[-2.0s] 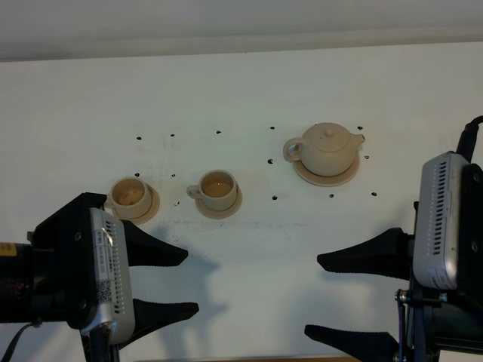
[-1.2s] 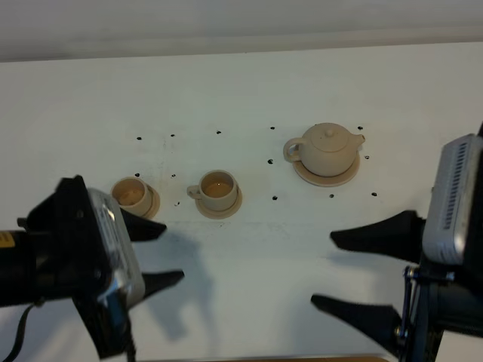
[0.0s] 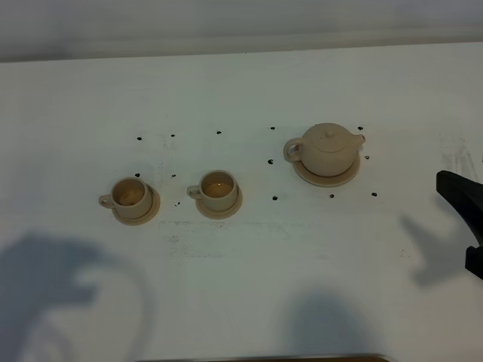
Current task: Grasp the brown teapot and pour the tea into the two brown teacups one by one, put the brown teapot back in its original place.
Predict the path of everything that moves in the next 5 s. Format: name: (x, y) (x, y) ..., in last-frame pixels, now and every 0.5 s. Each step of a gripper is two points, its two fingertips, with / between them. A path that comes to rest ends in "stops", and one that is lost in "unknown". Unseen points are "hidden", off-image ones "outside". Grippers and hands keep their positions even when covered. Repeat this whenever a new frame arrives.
right gripper: (481, 152)/(438, 178) (481, 152)/(438, 178) (481, 152)/(438, 179) (471, 152)/(427, 177) (460, 152)/(417, 176) (424, 133)/(383, 155) (372, 89)/(335, 107) (308, 58)/(281, 78) (275, 82)/(256, 101) (262, 118)/(251, 136) (274, 128)/(265, 146)

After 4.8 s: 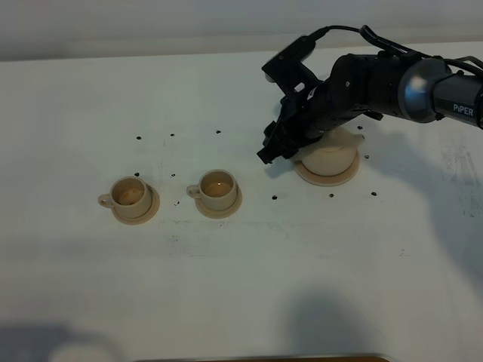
brown teapot: (327, 149) (326, 152) (324, 155) (322, 158) (317, 160) stops
large brown saucer: (327, 164) (326, 166) (324, 168) (321, 171) (315, 173) stops
right gripper: (274, 125)/(265, 143) (275, 134)/(266, 150) (276, 143)/(268, 157) (279, 153)/(271, 166) (284, 162)/(275, 178) (286, 154)/(276, 172) (297, 134)/(275, 146) (323, 153)/(293, 161) (329, 160)/(306, 164) (334, 168)/(317, 169) (335, 178)/(318, 179)

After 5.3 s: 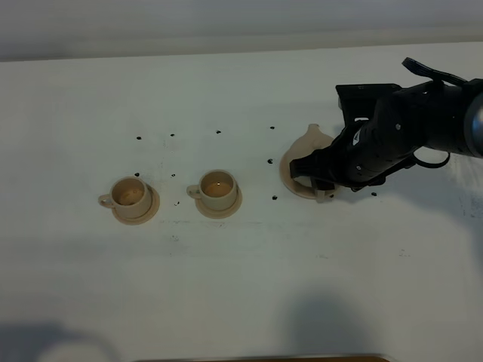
right gripper: (331, 186)/(315, 187) (328, 189)/(314, 191) (326, 190)/(312, 191) (327, 192)/(314, 194) (326, 189)/(313, 191) (326, 187)/(313, 189) (326, 186)/(314, 188) (327, 185)/(315, 186) (328, 184)/(318, 185) (329, 183)/(321, 184) (330, 180)/(323, 181)

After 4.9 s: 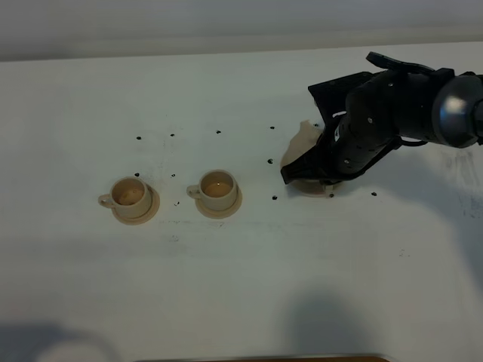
brown teapot: (315, 155) (307, 147) (276, 175) (268, 188) (265, 195) (264, 196) (261, 192) (257, 186) (258, 180) (258, 177) (256, 174)
right gripper: (330, 182)/(323, 183) (328, 174)/(321, 177) (304, 194)/(299, 198) (298, 203)/(294, 208) (298, 206)/(294, 211) (298, 206)/(294, 211) (296, 201)/(293, 206) (293, 194)/(291, 200) (294, 187)/(292, 193) (294, 184)/(293, 190) (293, 178)/(292, 184)

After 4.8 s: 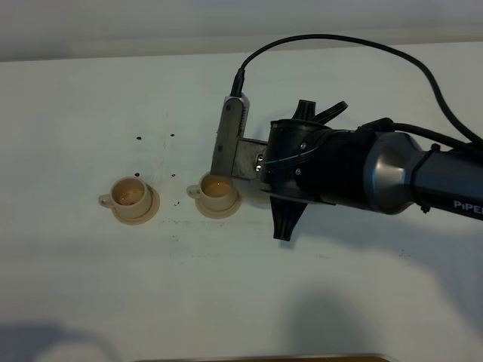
brown teapot: (257, 175) (256, 172) (257, 170) (258, 169) (258, 168) (258, 167) (258, 166) (258, 165) (257, 164) stops
right gripper: (294, 181)/(292, 187) (293, 175)/(292, 181) (294, 171)/(294, 177) (294, 169)/(295, 175) (294, 167)/(295, 173) (294, 165)/(295, 171) (294, 163)/(295, 169) (294, 162)/(295, 168) (293, 160)/(295, 166) stops

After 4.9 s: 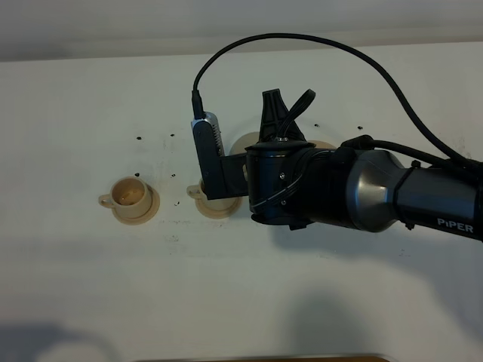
brown teapot: (255, 162) (254, 161) (252, 159) (252, 157) (252, 156) (252, 154) (252, 154) (253, 152) (253, 150) (255, 148) (259, 172)
right gripper: (291, 158)/(293, 164) (290, 156)/(291, 162) (288, 154)/(289, 160) (287, 150)/(289, 156) (287, 148)/(289, 154) (287, 146)/(289, 152) (287, 146)/(289, 152) (288, 149)/(289, 155) (289, 152)/(289, 158) (291, 157)/(288, 163) (293, 184)/(290, 190)

